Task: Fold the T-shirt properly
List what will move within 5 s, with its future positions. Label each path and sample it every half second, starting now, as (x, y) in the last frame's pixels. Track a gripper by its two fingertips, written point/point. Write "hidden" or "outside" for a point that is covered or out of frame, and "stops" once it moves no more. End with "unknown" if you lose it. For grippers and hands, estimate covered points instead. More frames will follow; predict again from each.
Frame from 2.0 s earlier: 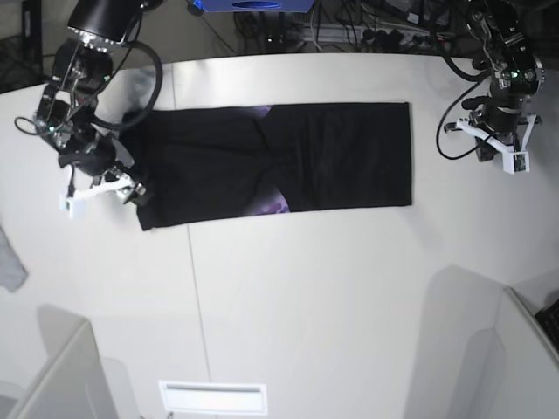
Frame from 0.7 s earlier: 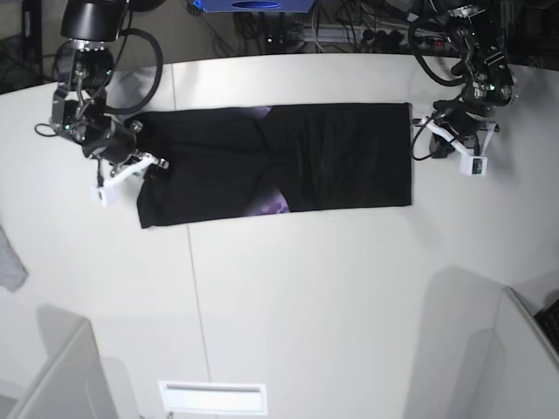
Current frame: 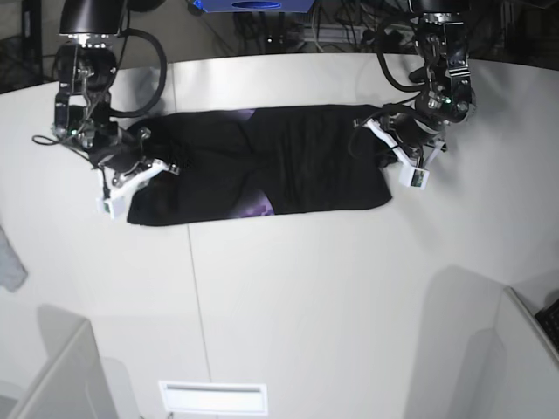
black T-shirt with sun print: (260, 163) (281, 162) (299, 164) (311, 164) (317, 165) (323, 166) (328, 165) (330, 162) (330, 160) stops
robot's left gripper: (371, 162)/(371, 162) (401, 164)/(401, 164) (405, 161)/(405, 161) (390, 156)/(390, 156) (382, 156)/(382, 156) (383, 156)/(383, 156) (406, 153)/(406, 153) (432, 144)/(432, 143) (485, 132)/(485, 132) stops
robot's right gripper: (167, 189)/(164, 188) (209, 202)/(206, 201) (258, 200)/(254, 199) (289, 196)/(286, 195) (311, 202)/(307, 201) (336, 197)/(332, 197) (353, 193)/(349, 193) (370, 182)/(366, 183) (369, 182)/(365, 183) (376, 174)/(364, 176) (410, 155)/(386, 165)

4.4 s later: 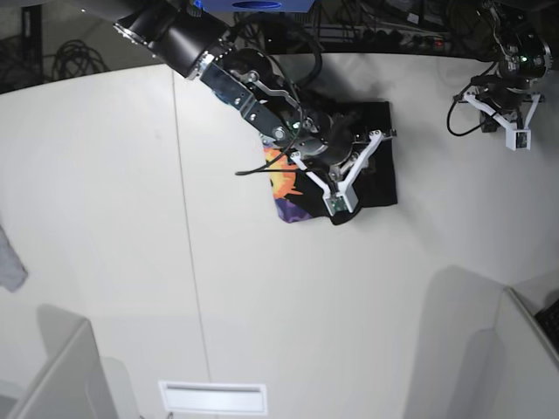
black T-shirt with sun print: (330, 159) (333, 158) (336, 158) (339, 157) (339, 157) (339, 157) (339, 157) (340, 154) (328, 145) (313, 144) (298, 149)
robot's left gripper: (484, 132)/(484, 132) (485, 128)/(485, 128) (485, 128)/(485, 128) (450, 130)/(450, 130) (453, 154)/(411, 148) (414, 163)/(374, 156) (384, 165)/(365, 162) (380, 160)/(375, 159) (355, 164)/(350, 160) (329, 177)/(326, 171) (304, 189)/(303, 182)
robot's right gripper: (371, 175)/(367, 176) (397, 162)/(372, 169) (440, 139)/(419, 155) (317, 213)/(317, 213) (266, 193)/(266, 193) (257, 187)/(257, 187) (257, 175)/(257, 175) (188, 172)/(188, 172) (105, 147)/(105, 147) (76, 124)/(76, 124) (88, 119)/(88, 119)

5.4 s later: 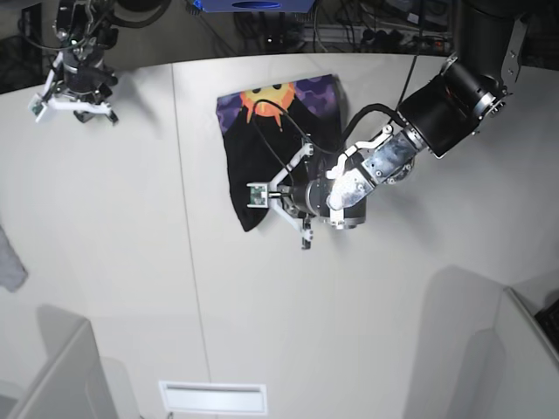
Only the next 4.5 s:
black T-shirt with sun print: (285, 150) (275, 150) (266, 149) stops
robot's left gripper: (281, 190)/(281, 183) (259, 195)/(259, 188) (254, 187)/(255, 179) (245, 229)/(248, 187) (253, 267)/(247, 244) (309, 178)/(309, 178) (362, 79)/(362, 79) outside outside outside
robot's right gripper: (81, 123)/(81, 123) (80, 123)/(80, 123) (81, 122)/(81, 122) (81, 122)/(81, 122) (80, 128)/(80, 128) (91, 124)/(91, 124) (99, 73)/(99, 73) (138, 8)/(138, 8) outside outside

